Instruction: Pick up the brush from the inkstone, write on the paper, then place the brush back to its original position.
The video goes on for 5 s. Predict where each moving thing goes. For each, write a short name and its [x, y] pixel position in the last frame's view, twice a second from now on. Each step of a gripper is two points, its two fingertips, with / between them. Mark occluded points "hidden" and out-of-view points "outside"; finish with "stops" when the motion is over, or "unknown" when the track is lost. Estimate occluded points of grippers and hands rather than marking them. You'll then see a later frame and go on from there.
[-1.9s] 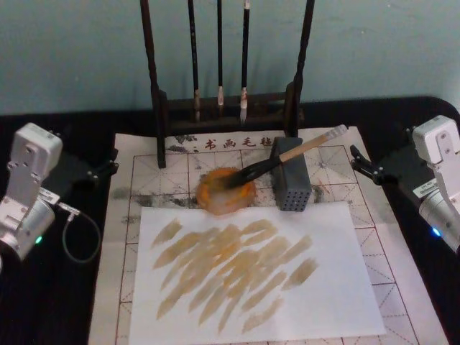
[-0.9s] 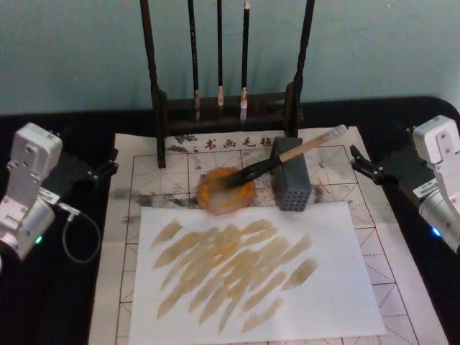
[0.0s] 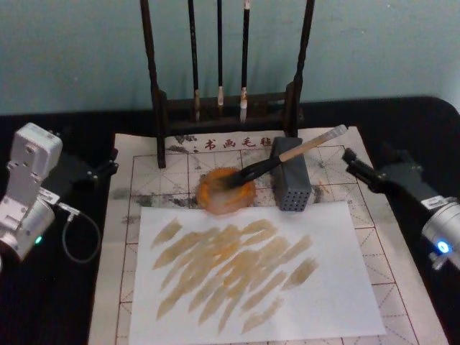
robot's right gripper: [343, 152]/[379, 144] [322, 144]/[342, 150] [313, 134]/[327, 146] [301, 132]/[316, 144] [300, 126]/[315, 138] [300, 126]/[315, 138] [300, 127]/[315, 138] [303, 129]/[311, 136] [307, 132]/[310, 135] [307, 132]/[310, 135] [308, 125]/[311, 127]

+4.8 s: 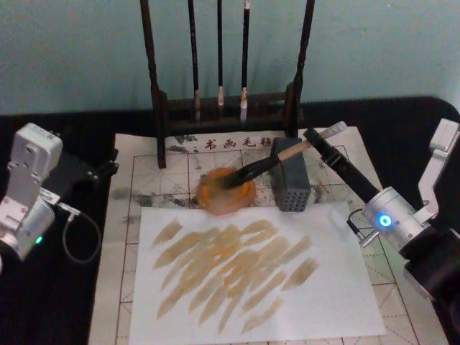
large calligraphy brush with wooden handle: [272, 160] [277, 154] [290, 163] [309, 183] [322, 207] [326, 226] [326, 237] [325, 245] [332, 243] [339, 242] [348, 237]
robot's right gripper: [307, 130]/[309, 132] [312, 121]/[314, 123] [329, 124]/[331, 124] [344, 141]/[346, 140] [353, 160]/[356, 158] [349, 177]/[351, 174] [346, 187]/[348, 183] [343, 197]/[345, 193] [347, 203]/[349, 198] [360, 198]/[362, 194] [371, 192]/[374, 188]

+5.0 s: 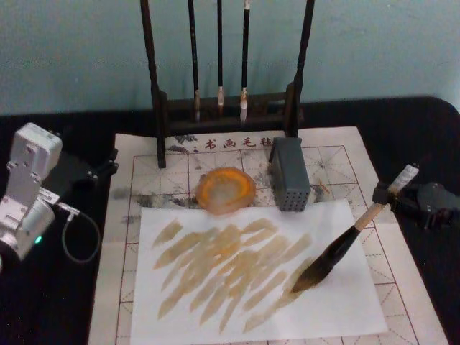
large calligraphy brush with wooden handle: [348, 237] [352, 217] [345, 202] [330, 190] [308, 174] [286, 162] [273, 158] [268, 158] [265, 162] [266, 163] [269, 164]
robot's right gripper: [371, 192]/[374, 188] [383, 167]/[385, 164] [378, 160]/[380, 157] [365, 149]/[367, 147] [343, 130]/[345, 129] [318, 126]/[321, 126] [304, 121]/[307, 121] [298, 123]/[300, 124] [295, 127]/[298, 128] [299, 130]/[301, 131] [301, 134]/[304, 135]

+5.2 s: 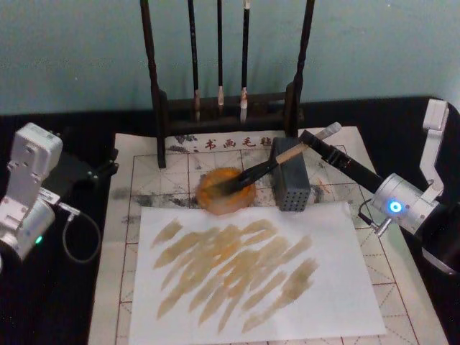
robot's right gripper: [301, 134]/[304, 135] [301, 133]/[304, 135] [296, 131]/[305, 136] [294, 130]/[309, 137] [293, 130]/[308, 137] [295, 141]/[316, 140] [309, 155]/[340, 144] [314, 154]/[351, 140] [316, 149]/[353, 137] stops

